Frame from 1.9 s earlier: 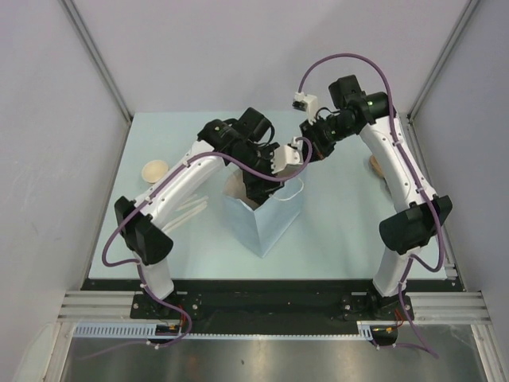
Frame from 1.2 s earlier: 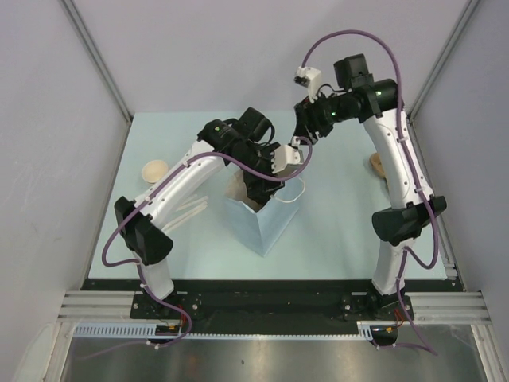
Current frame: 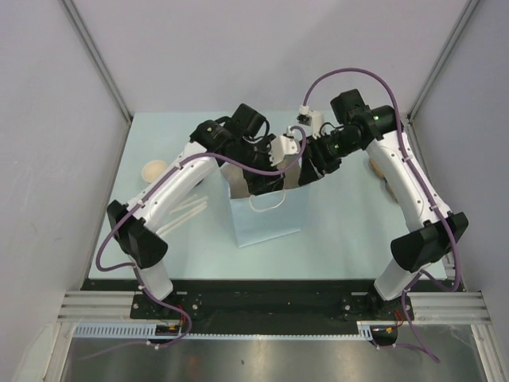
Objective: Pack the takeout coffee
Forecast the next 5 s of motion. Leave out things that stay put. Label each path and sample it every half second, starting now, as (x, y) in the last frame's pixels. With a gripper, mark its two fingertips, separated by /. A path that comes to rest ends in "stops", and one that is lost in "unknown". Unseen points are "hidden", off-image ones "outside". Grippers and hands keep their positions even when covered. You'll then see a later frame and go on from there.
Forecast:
light blue paper bag: (266, 199) (265, 201) (264, 202) (263, 203) (262, 204) (255, 211) (251, 216) (251, 218) (253, 218) (254, 217) (255, 213)
robot's left gripper: (267, 170)/(271, 193) (265, 178)/(269, 201) (262, 183)/(265, 206) (256, 180)/(261, 204) (249, 200)/(254, 224) (246, 195)/(254, 220) (248, 201)/(255, 226) (258, 200)/(264, 225) (260, 201)/(265, 226) (266, 200)/(269, 225) (268, 201)/(270, 225)
robot's right gripper: (299, 184)/(308, 178) (288, 152)/(300, 136) (276, 166)/(281, 154) (276, 156)/(276, 156) (280, 174)/(280, 174) (278, 177)/(278, 177) (274, 194)/(274, 194) (274, 195)/(274, 195) (275, 194)/(275, 194) (276, 194)/(276, 194) (278, 191)/(278, 191)

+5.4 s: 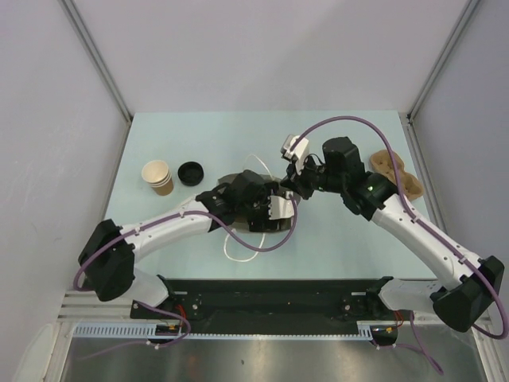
light blue paper bag: (257, 205) (259, 195) (260, 189) stops
robot's left gripper: (269, 197)/(271, 221) (270, 194)/(272, 217) (272, 190)/(275, 212) (273, 190)/(276, 212) (274, 190)/(276, 211) (273, 188)/(276, 211) (271, 189)/(274, 214) (268, 191)/(272, 216) (268, 190)/(273, 215) (268, 180)/(273, 206) (271, 165)/(277, 192)
robot's right gripper: (280, 183)/(280, 183) (282, 175)/(282, 175) (281, 167)/(281, 167) (281, 165)/(281, 165) (282, 164)/(282, 164) (281, 164)/(281, 164) (281, 164)/(281, 164) (280, 165)/(280, 165) (280, 164)/(280, 164) (280, 163)/(280, 163) (284, 160)/(284, 160)

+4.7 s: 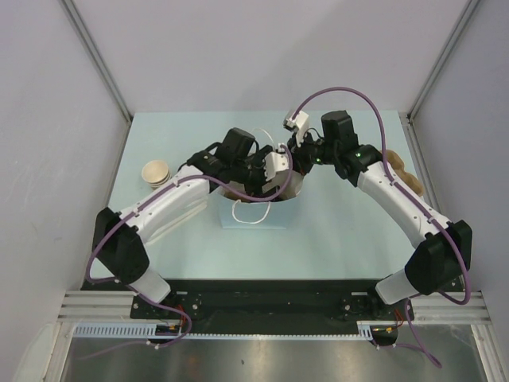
light blue paper bag: (260, 189) (260, 183) (264, 172) (268, 166) stops
robot's left gripper: (270, 175)/(275, 202) (271, 155)/(278, 184) (242, 125)/(258, 148) (193, 150)/(212, 164) (188, 205)/(197, 217) (181, 205)/(187, 214) (185, 203)/(189, 210) (187, 205)/(188, 205) (186, 198)/(186, 198) (186, 195)/(193, 202) (188, 197)/(194, 203)
robot's right gripper: (280, 164)/(280, 164) (286, 156)/(286, 156) (292, 147)/(292, 147) (296, 142)/(296, 142) (294, 143)/(296, 140) (292, 136)/(297, 129) (291, 131)/(299, 121) (292, 131)/(300, 122) (291, 131)/(299, 122) (290, 130)/(298, 121) (290, 135)/(298, 126)

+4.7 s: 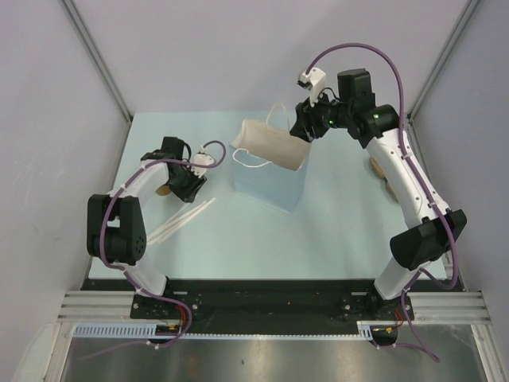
white wrapped straw: (171, 218) (171, 218) (168, 207) (166, 165) (206, 104) (249, 109) (260, 141) (273, 150) (282, 161) (286, 166) (286, 166)
robot's left gripper: (187, 194)/(193, 201) (189, 202)/(194, 206) (190, 203)/(190, 203) (187, 156)/(187, 156) (196, 69)/(196, 69) (277, 82)/(277, 82) (282, 122)/(282, 122) (276, 147)/(276, 150) (276, 122)/(279, 139) (218, 87)/(235, 106) (186, 176)/(207, 179)
robot's right gripper: (291, 132)/(299, 123) (290, 135)/(299, 126) (291, 134)/(300, 126) (291, 133)/(301, 123) (294, 123)/(316, 106) (317, 124)/(342, 110) (319, 127)/(345, 113) (319, 127)/(345, 114) (319, 128)/(344, 114) (325, 108)/(350, 100) (340, 153)/(361, 155)

